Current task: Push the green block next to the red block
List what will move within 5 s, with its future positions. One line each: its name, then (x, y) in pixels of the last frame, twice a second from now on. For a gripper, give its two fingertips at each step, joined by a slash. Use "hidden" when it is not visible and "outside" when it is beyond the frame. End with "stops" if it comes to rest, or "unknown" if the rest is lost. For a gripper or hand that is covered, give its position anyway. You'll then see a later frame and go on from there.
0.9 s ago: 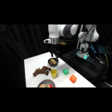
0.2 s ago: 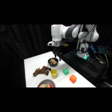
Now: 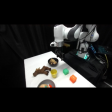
green block: (66, 72) (66, 72) (66, 72) (66, 72) (66, 72) (67, 74) (68, 76) stops
robot gripper: (57, 57)/(62, 61) (59, 58)/(63, 61) (60, 60)/(64, 64) (61, 62)/(65, 66) (62, 65)/(65, 69) (62, 67)/(66, 71) (63, 69)/(68, 73) (63, 69)/(69, 73) (62, 67)/(67, 71) (61, 63)/(65, 68) (61, 60)/(66, 65)

